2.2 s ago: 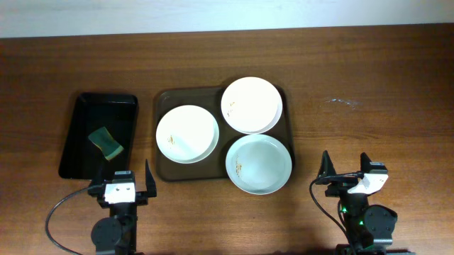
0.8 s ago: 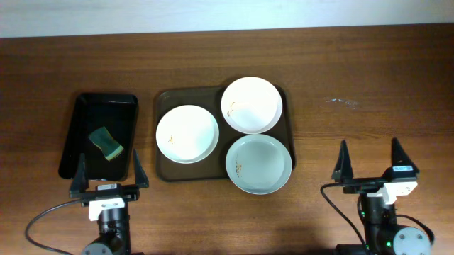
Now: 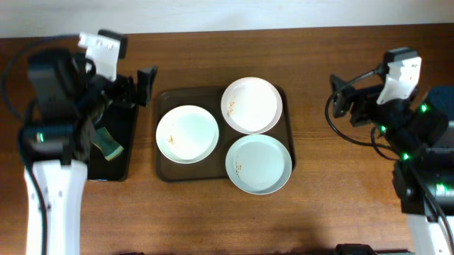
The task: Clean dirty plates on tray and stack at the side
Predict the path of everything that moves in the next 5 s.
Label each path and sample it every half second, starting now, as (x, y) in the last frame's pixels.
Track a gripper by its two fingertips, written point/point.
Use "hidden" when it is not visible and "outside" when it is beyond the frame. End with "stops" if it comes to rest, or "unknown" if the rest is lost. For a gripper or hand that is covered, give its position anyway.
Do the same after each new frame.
green and yellow sponge: (106, 143) (106, 143) (106, 143) (106, 143) (106, 143) (106, 143) (106, 145) (106, 145) (108, 144) (114, 139) (121, 134)
robot's left gripper: (111, 57)/(153, 70) (136, 58)/(168, 68) (125, 74)/(160, 79) (100, 110)/(129, 101) (95, 118)/(121, 108) (98, 145)/(116, 134) (110, 148)/(110, 148) (97, 144)/(113, 133) (108, 144)/(108, 144) (107, 140)/(107, 140) (123, 132)/(123, 132)
robot's right gripper: (333, 77)/(377, 66) (235, 103)/(261, 94) (212, 110)/(233, 107) (209, 127)/(222, 125) (214, 130)/(215, 130) stops

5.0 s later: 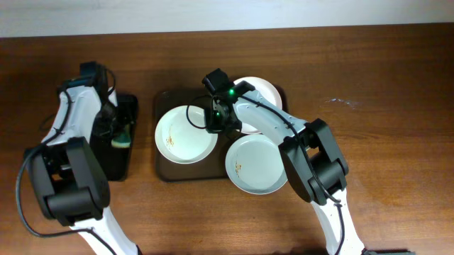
green and yellow sponge: (121, 134) (165, 131) (175, 138) (174, 126) (142, 123) (126, 128) (129, 128) (131, 122) (131, 117) (133, 116) (137, 114)
robot's left gripper: (123, 132)/(123, 132) (164, 126)/(164, 126) (164, 125)/(164, 125) (175, 125)/(175, 125) (144, 104)/(144, 104) (127, 127)/(127, 127) (127, 124)/(127, 124) (129, 118)/(129, 118) (131, 111)/(131, 111) stops
robot's right gripper: (213, 129)/(216, 129) (213, 130)/(216, 129) (213, 129)/(216, 129) (213, 129)/(216, 129) (213, 130)/(216, 130) (213, 130)/(216, 130) (208, 132)/(220, 132) (199, 131)/(227, 130) stops

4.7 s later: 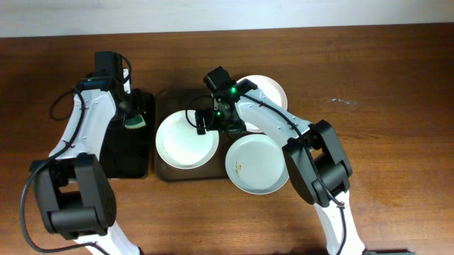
green and yellow sponge: (134, 116) (139, 113) (143, 108) (143, 108) (158, 92) (169, 80) stops
cream white plate: (187, 140) (187, 140) (187, 140) (184, 139) (219, 123) (258, 106) (311, 85) (320, 115) (321, 121) stops
robot's left gripper: (133, 112)/(133, 112) (137, 109)/(137, 109) (141, 106)/(141, 106) (141, 105)/(141, 105) (146, 79)/(146, 79) (169, 79)/(169, 79) stops
robot's right gripper: (199, 131)/(227, 130) (199, 131)/(227, 130) (196, 125)/(224, 125) (213, 133)/(213, 133) (246, 104)/(246, 104) (279, 97)/(279, 97) (342, 90)/(342, 90) (352, 132)/(352, 132) (322, 103)/(338, 108) (279, 104)/(309, 105) (279, 104)/(309, 105)

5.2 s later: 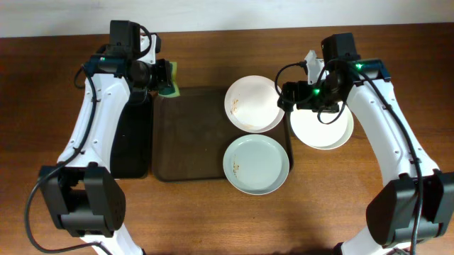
green and yellow sponge: (168, 79) (168, 79) (167, 80) (165, 79) (166, 83) (177, 97) (187, 104) (187, 102) (186, 101) (182, 102) (178, 102)
light blue plate: (256, 164) (256, 164) (256, 164) (256, 164) (256, 164) (256, 164) (256, 164) (255, 164) (245, 161) (225, 153) (205, 146)
robot's left gripper: (167, 79)/(167, 79) (167, 79)/(167, 79) (167, 79)/(167, 79) (164, 79)/(164, 79) (163, 78)/(163, 78) (182, 100)/(182, 100) (187, 102)/(187, 102) (188, 100)/(188, 100) (188, 98)/(188, 98) (184, 95)/(184, 95) (177, 100)/(177, 100)
robot's right gripper: (279, 104)/(309, 105) (279, 104)/(309, 105) (279, 104)/(309, 105) (279, 104)/(309, 105) (279, 104)/(309, 105) (276, 102)/(306, 105) (281, 161)/(297, 164) (278, 163)/(290, 164) (285, 168)/(286, 168) (259, 152)/(259, 152) (232, 142)/(232, 142)

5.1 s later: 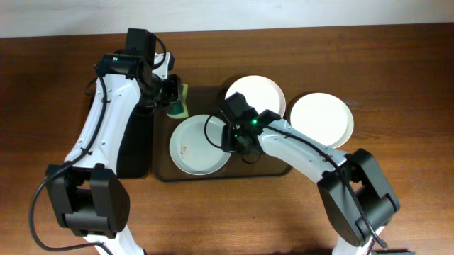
green and yellow sponge: (177, 102) (177, 112) (177, 127) (179, 132) (182, 138) (184, 141) (186, 136) (184, 142) (179, 115) (170, 93) (160, 85)
light blue plate: (201, 145) (199, 144) (197, 141) (197, 142) (198, 143) (199, 142) (199, 140) (198, 144) (197, 141) (206, 135) (221, 126)
robot's left gripper: (177, 100)/(177, 100) (177, 102)/(177, 102) (176, 128)/(176, 128) (186, 139)/(186, 139) (186, 132)/(186, 132) (188, 144)/(188, 144) (180, 132)/(180, 132) (183, 144)/(183, 144) (184, 117)/(184, 117) (156, 87)/(156, 87) (155, 83)/(155, 83)
robot's right gripper: (230, 145)/(233, 145) (223, 146)/(230, 147) (228, 142)/(229, 142) (229, 142)/(229, 142) (229, 142)/(229, 142) (229, 143)/(229, 143) (228, 142)/(229, 142) (223, 141)/(230, 143) (225, 143)/(225, 143) (241, 138)/(241, 138) (252, 125)/(252, 125)

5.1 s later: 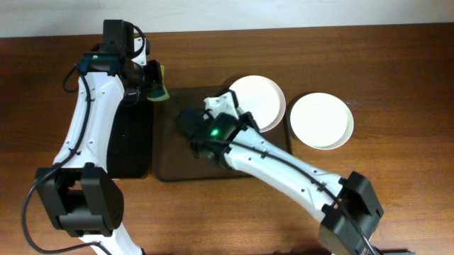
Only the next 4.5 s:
green and yellow sponge: (157, 84) (158, 82) (158, 79) (158, 77) (158, 77) (158, 79) (158, 79) (159, 80) (162, 82) (170, 88)
light blue plate: (224, 125) (243, 113) (298, 92) (333, 101) (321, 120) stops
pale pink plate: (255, 104) (255, 104) (255, 104) (255, 104) (255, 104) (254, 104) (253, 105) (251, 105) (246, 112) (236, 128)
robot's right gripper: (251, 123)/(251, 123) (252, 119)/(252, 119) (353, 96)/(353, 96) (359, 121)/(359, 121) (340, 126)/(350, 132) (284, 89)/(297, 90) (274, 105)/(284, 105) (278, 102)/(286, 102) (276, 117)/(278, 117) (255, 135)/(267, 134)

